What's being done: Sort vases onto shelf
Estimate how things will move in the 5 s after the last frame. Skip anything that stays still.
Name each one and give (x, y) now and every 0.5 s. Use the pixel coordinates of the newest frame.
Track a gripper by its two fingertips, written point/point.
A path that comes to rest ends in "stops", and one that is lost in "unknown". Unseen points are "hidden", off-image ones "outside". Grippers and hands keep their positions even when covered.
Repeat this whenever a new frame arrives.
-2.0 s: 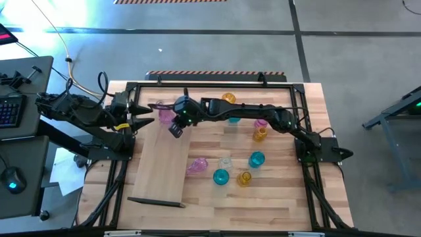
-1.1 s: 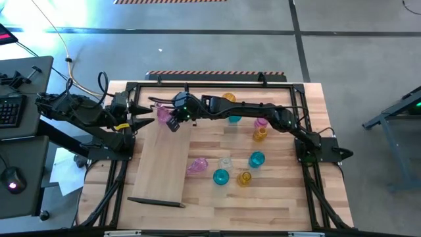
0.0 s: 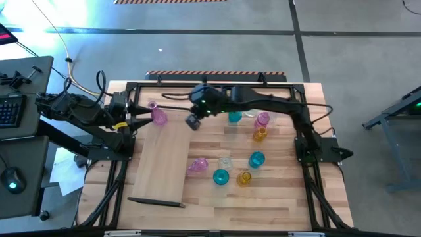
robot's left gripper: (153, 112)/(154, 120) (153, 114)/(154, 122) (153, 118)/(153, 126) (151, 122)/(151, 131) (157, 123)/(157, 131) (173, 119)/(175, 127) (173, 116)/(175, 124) stops
robot's right gripper: (191, 110)/(191, 110) (214, 145)/(214, 145) (223, 157)/(225, 153) (245, 143)/(249, 137) (263, 137)/(268, 134) (252, 145)/(256, 141) (231, 156)/(234, 152) (229, 158)/(231, 153) (225, 161)/(227, 156) stops

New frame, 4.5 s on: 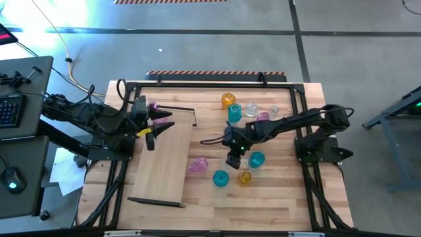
clear square glass vase: (225, 165) (224, 165) (224, 165) (224, 165) (224, 165) (224, 165) (223, 165) (220, 166) (217, 170) stops
robot's left gripper: (173, 114)/(175, 122) (173, 114)/(175, 122) (173, 114)/(175, 123) (173, 114)/(175, 123) (173, 114)/(175, 123) (173, 114)/(175, 123) (173, 114)/(175, 123) (173, 114)/(175, 123) (172, 115)/(175, 123) (173, 124)/(174, 132) (193, 129)/(195, 136)

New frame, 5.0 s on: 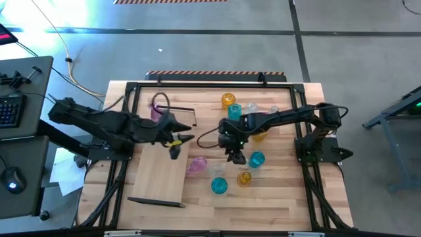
robot's left gripper: (193, 129)/(195, 136) (198, 126)/(201, 133) (197, 129)/(201, 136) (197, 128)/(201, 136) (197, 127)/(200, 134) (203, 142)/(206, 149) (198, 149)/(202, 155) (199, 160)/(202, 167) (203, 152)/(206, 159) (194, 134)/(198, 141) (194, 135)/(197, 142)
robot's right gripper: (227, 161)/(226, 155) (227, 137)/(227, 136) (223, 132)/(223, 130) (224, 137)/(221, 121) (234, 155)/(229, 140) (234, 163)/(229, 149) (231, 156)/(229, 141) (230, 163)/(228, 149) (230, 166)/(226, 152) (225, 172)/(222, 158) (227, 174)/(224, 160)

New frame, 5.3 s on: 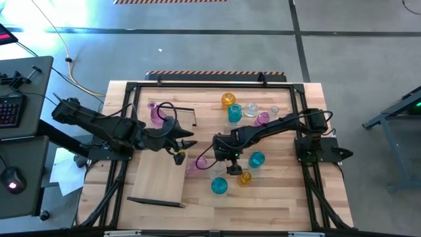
clear square glass vase: (216, 170) (216, 170) (216, 170) (218, 169) (218, 168) (220, 165) (214, 154) (210, 143) (202, 138) (192, 137) (186, 139)
robot's left gripper: (194, 134)/(197, 142) (194, 133)/(197, 140) (194, 133)/(197, 140) (194, 133)/(197, 140) (194, 134)/(197, 141) (194, 134)/(197, 141) (192, 133)/(195, 141) (186, 136)/(189, 143) (186, 135)/(189, 142) (182, 135)/(186, 142) (179, 134)/(183, 141)
robot's right gripper: (227, 174)/(224, 160) (226, 173)/(223, 163) (227, 171)/(225, 166) (228, 174)/(227, 170) (230, 174)/(229, 170) (236, 171)/(235, 167) (231, 157)/(230, 154) (225, 146)/(224, 142) (207, 144)/(207, 140) (197, 143)/(196, 139) (187, 146)/(186, 142)

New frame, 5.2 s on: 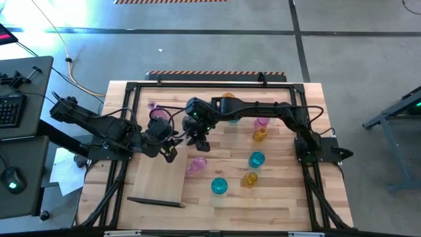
robot's left gripper: (178, 134)/(182, 141) (177, 135)/(181, 141) (176, 140)/(181, 145) (175, 138)/(180, 144) (173, 143)/(178, 149) (173, 146)/(178, 151) (174, 146)/(178, 151) (174, 146)/(178, 152) (171, 140)/(175, 146) (169, 134)/(172, 140) (164, 124)/(168, 129)
robot's right gripper: (187, 143)/(187, 139) (186, 141)/(185, 137) (187, 142)/(186, 138) (184, 140)/(184, 136) (176, 134)/(176, 130) (175, 139)/(175, 136) (173, 132)/(173, 129) (175, 134)/(174, 130) (176, 138)/(176, 131) (176, 136)/(175, 129) (181, 115)/(182, 108)

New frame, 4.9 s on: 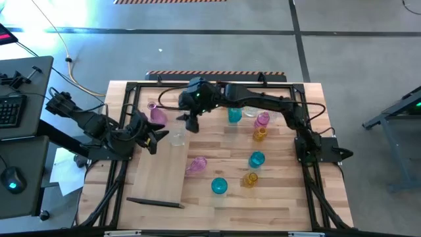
clear square glass vase: (177, 138) (177, 138) (177, 138) (177, 138) (173, 139) (167, 140) (163, 140) (159, 140) stops
robot's left gripper: (165, 126)/(169, 131) (155, 118)/(158, 124) (144, 114)/(146, 120) stops
robot's right gripper: (177, 118)/(178, 111) (190, 119)/(190, 119) (188, 128)/(188, 128) (188, 132)/(188, 132) (180, 136)/(180, 136) (173, 138)/(173, 138) (170, 138)/(170, 138) (165, 141)/(165, 141) (163, 141)/(163, 141) (161, 137)/(161, 137) (160, 146)/(160, 146)

